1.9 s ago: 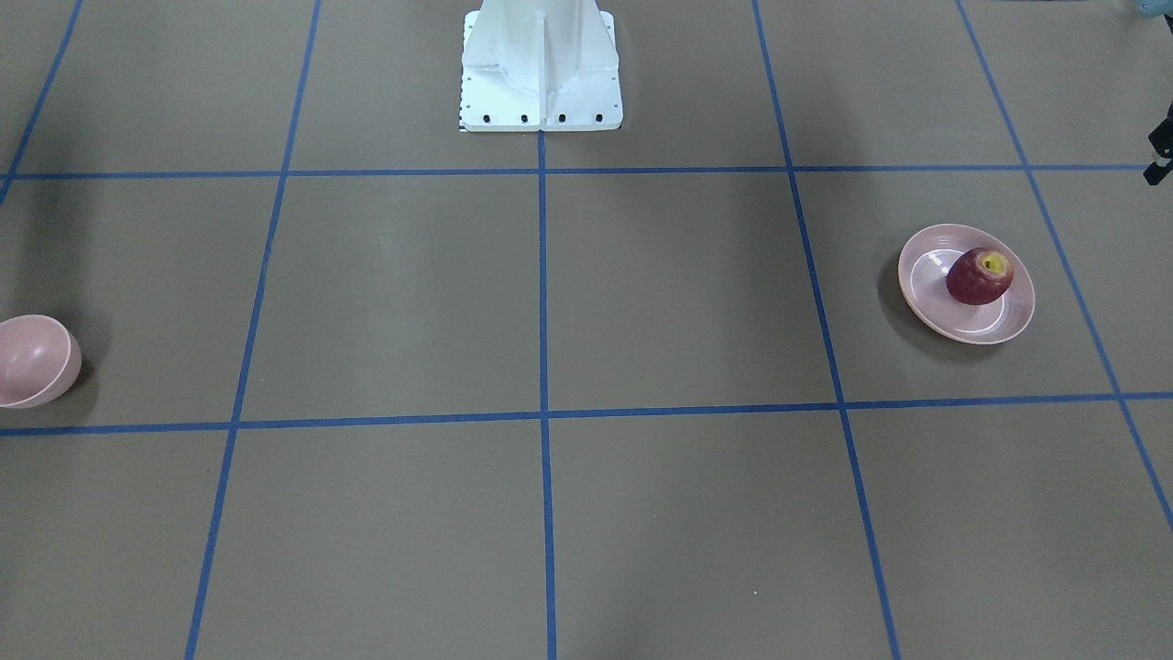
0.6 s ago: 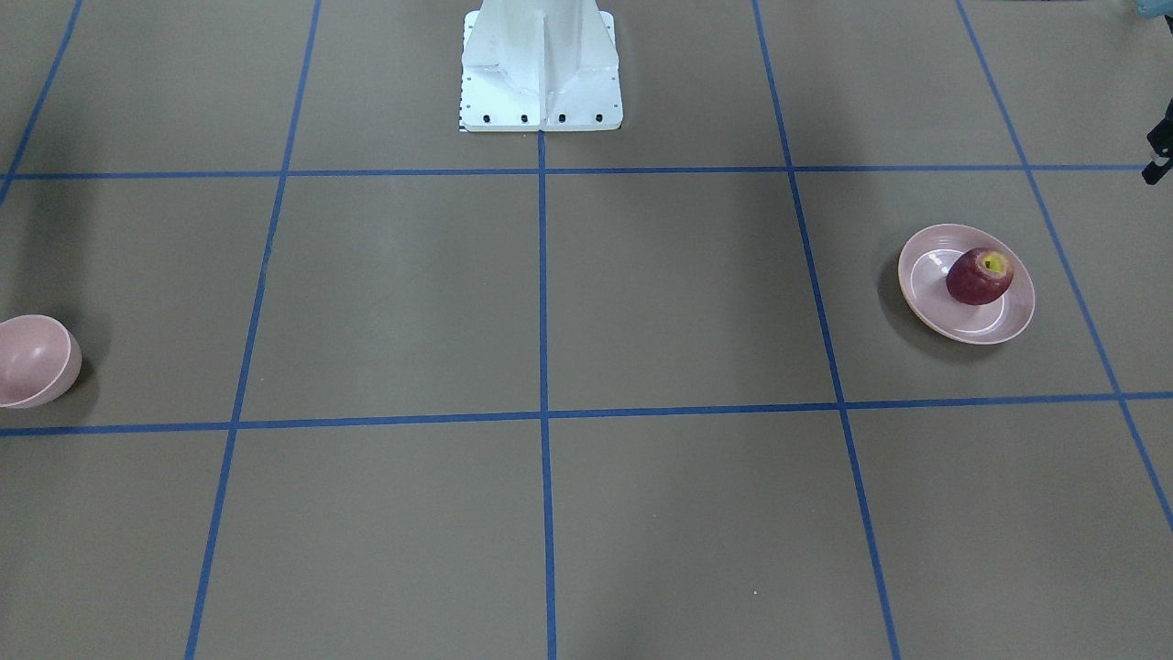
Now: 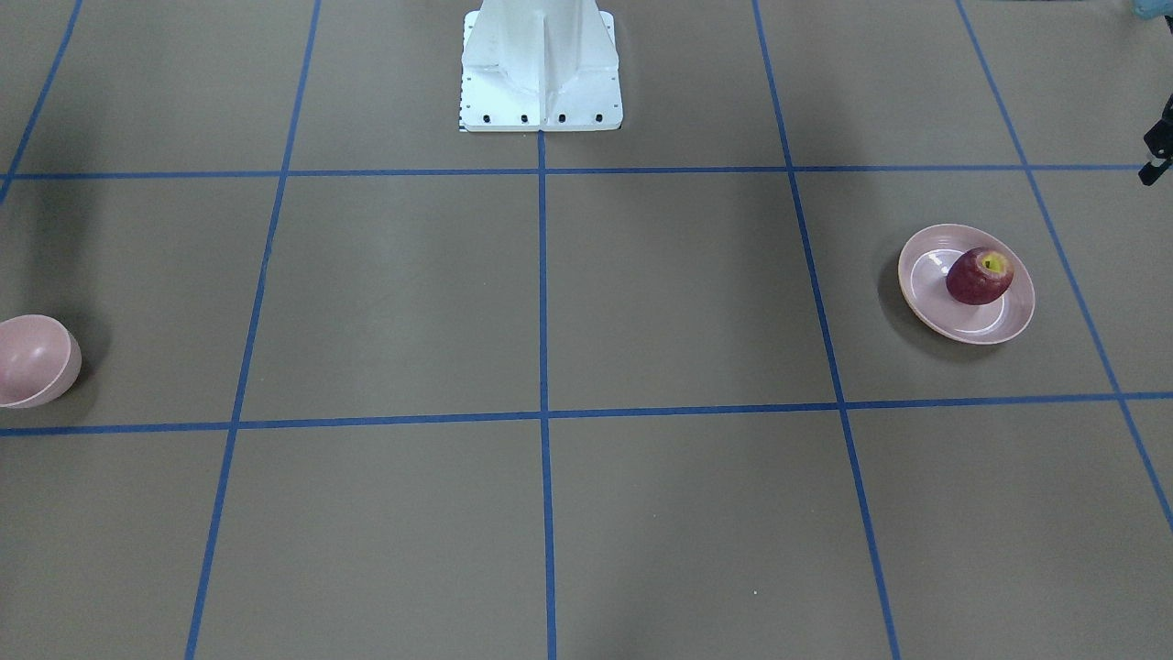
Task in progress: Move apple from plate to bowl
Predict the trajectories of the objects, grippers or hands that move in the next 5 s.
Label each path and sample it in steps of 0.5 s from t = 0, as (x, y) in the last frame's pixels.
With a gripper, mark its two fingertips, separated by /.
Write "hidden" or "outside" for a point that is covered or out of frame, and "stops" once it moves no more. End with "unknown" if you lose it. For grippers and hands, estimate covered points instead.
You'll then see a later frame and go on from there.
small pink bowl: (33, 361) (33, 361) (33, 361) (33, 361) (33, 361) (33, 361) (50, 351) (228, 362) (425, 375) (502, 383) (525, 388)
robot's right gripper: outside outside outside outside (19, 354)/outside (17, 358)/outside (10, 358)/(6, 359) (112, 361)/(109, 362) (392, 368)/(389, 368) (500, 383)/(497, 382) (510, 379)/(507, 378)

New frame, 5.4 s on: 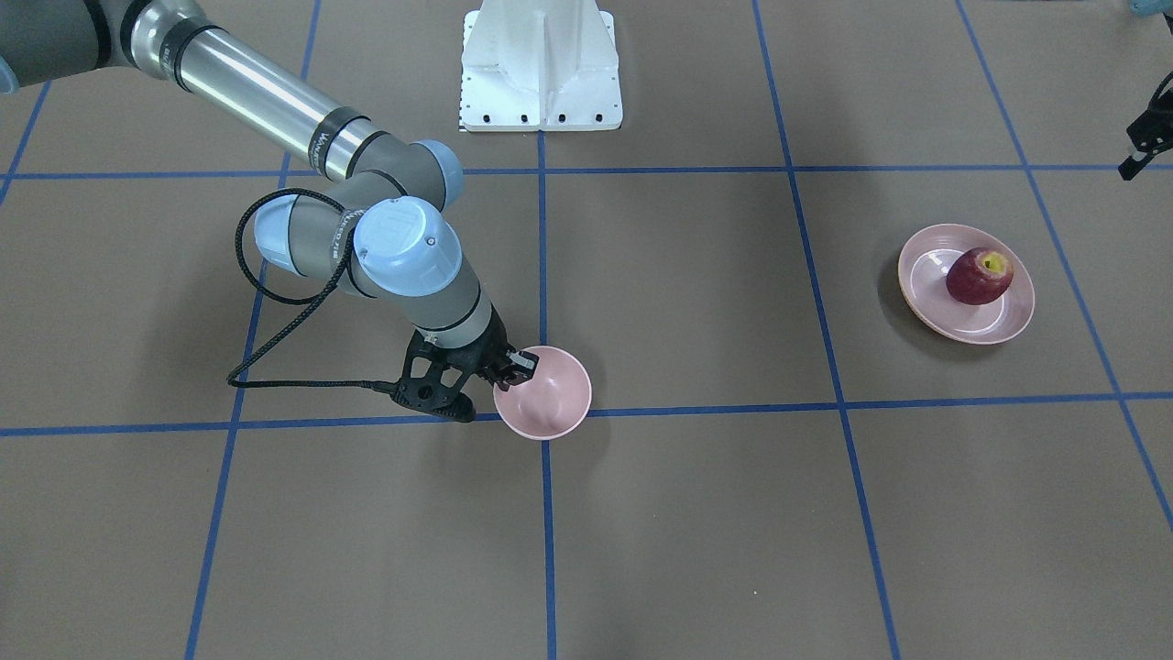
red apple: (979, 275) (979, 275) (979, 275) (979, 275) (979, 275) (978, 275) (977, 275) (975, 275) (970, 276) (963, 276) (912, 278)
robot's left gripper: outside/(1127, 176) outside/(1115, 179) (1092, 211)/(1026, 209) (1041, 242)/(982, 231) (1050, 269)/(984, 251) (1030, 288)/(967, 269) (1014, 285)/(953, 269) (1012, 283)/(951, 268) (1013, 285)/(953, 271) (1006, 286)/(954, 274) (959, 285)/(909, 274)
robot's right gripper: (505, 384)/(502, 383) (520, 384)/(481, 376) (392, 354)/(332, 341) (311, 335)/(250, 327) (304, 335)/(243, 326) (303, 335)/(242, 326) (305, 334)/(244, 326) (305, 335)/(244, 326) (305, 335)/(245, 326) (299, 336)/(238, 326) (159, 332)/(96, 327)

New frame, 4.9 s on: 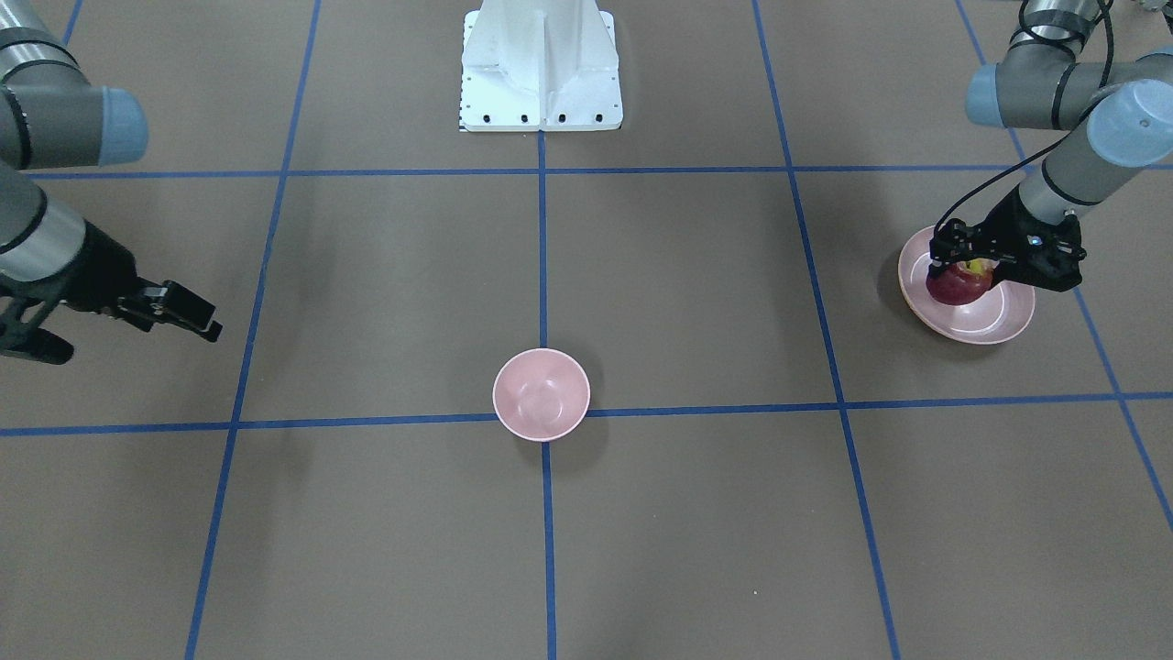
red apple: (959, 277) (798, 280) (669, 323) (544, 370) (537, 378) (537, 385) stops
robot's left gripper: (984, 287)/(935, 276) (845, 281)/(791, 273) (624, 323)/(566, 325) (580, 363)/(522, 365) (571, 380)/(511, 381) (569, 377)/(499, 376) (666, 323)/(598, 316) (900, 253)/(830, 235) (1164, 269)/(1087, 246) outside/(1159, 250) outside/(1154, 243)
robot's right gripper: (216, 335)/(155, 327) (56, 320)/outside (31, 319)/outside (31, 318)/outside (31, 319)/outside (31, 320)/outside (29, 320)/outside (13, 323)/outside outside outside outside

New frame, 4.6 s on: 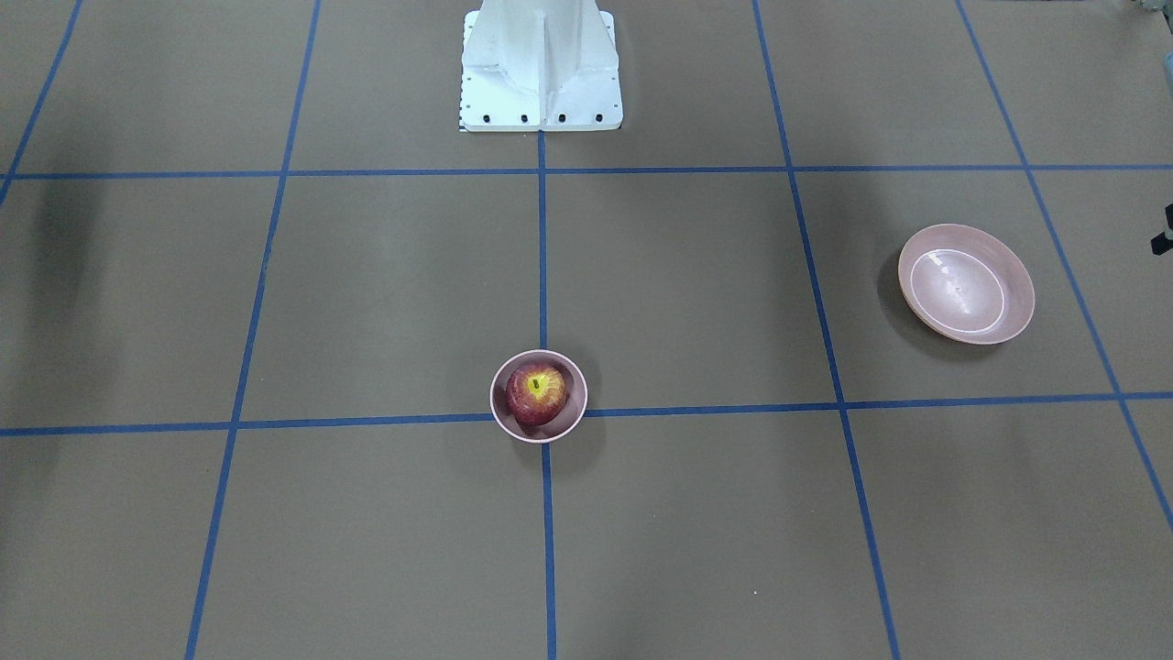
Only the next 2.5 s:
robot's left gripper: outside/(1158, 249) outside/(1153, 240) outside/(1146, 224) stops

